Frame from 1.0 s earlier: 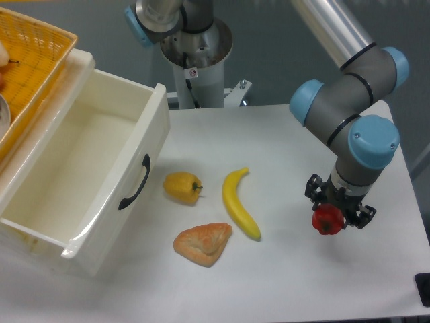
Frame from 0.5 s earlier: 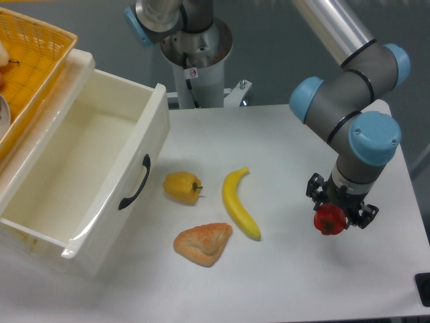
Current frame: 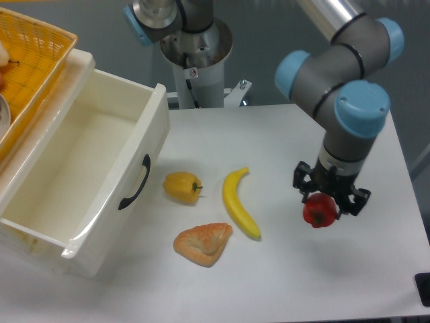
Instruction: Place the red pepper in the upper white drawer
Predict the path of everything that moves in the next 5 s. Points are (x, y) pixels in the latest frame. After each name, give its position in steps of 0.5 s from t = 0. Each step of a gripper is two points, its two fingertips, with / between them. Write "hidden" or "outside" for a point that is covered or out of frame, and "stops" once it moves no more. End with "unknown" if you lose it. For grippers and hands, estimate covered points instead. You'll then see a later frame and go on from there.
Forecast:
red pepper: (320, 210) (267, 188) (211, 162) (142, 141) (82, 132) (73, 137) (74, 143) (78, 146) (84, 150) (88, 153) (90, 155)
gripper: (322, 214)/(315, 211) (269, 191)/(263, 189) (209, 164)/(203, 161) (143, 141)/(136, 138) (81, 133)/(76, 129) (77, 138)/(74, 133) (77, 148)/(74, 143) (80, 147)/(78, 142) (83, 154)/(82, 149) (88, 155)/(87, 150) (88, 158)/(87, 151)

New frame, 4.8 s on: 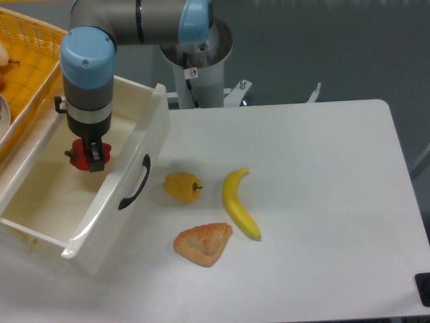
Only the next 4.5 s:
red pepper: (89, 154) (90, 155) (91, 156) (91, 157) (95, 160) (99, 164) (102, 168) stops
gripper: (88, 157)/(86, 152) (89, 163)/(86, 148) (91, 167)/(88, 145) (90, 169)/(88, 141) (87, 170)/(84, 137) (82, 174)/(79, 140) (85, 182)/(72, 147) (127, 189)/(95, 157) (218, 193)/(177, 172) (272, 214)/(234, 196)

